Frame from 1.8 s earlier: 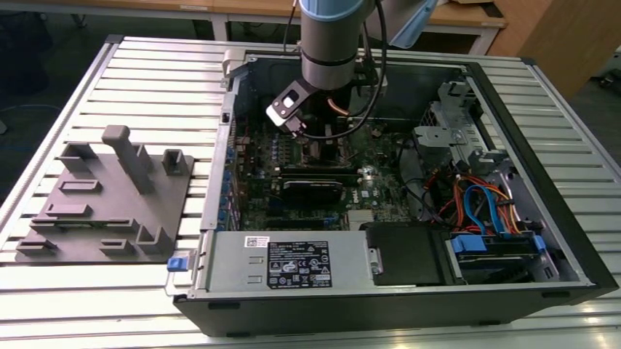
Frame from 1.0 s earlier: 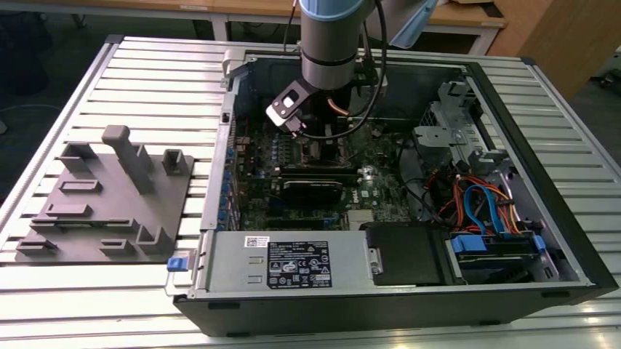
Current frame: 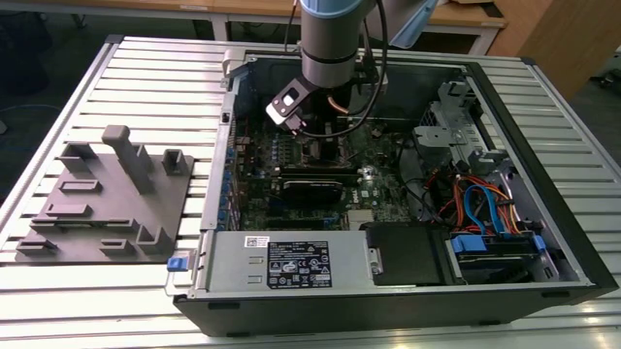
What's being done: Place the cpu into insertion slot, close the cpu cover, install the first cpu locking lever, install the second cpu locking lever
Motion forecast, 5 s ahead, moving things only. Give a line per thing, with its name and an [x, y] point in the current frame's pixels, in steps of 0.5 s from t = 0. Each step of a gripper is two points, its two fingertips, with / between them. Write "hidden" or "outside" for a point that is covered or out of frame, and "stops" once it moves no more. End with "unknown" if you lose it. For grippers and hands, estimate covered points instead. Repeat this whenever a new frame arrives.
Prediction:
gripper: [324, 169]/[321, 144] [324, 166]/[321, 142] [325, 164]/[322, 141] [323, 160]/[322, 145] [322, 156]/[321, 149] [321, 153]/[321, 153] stops

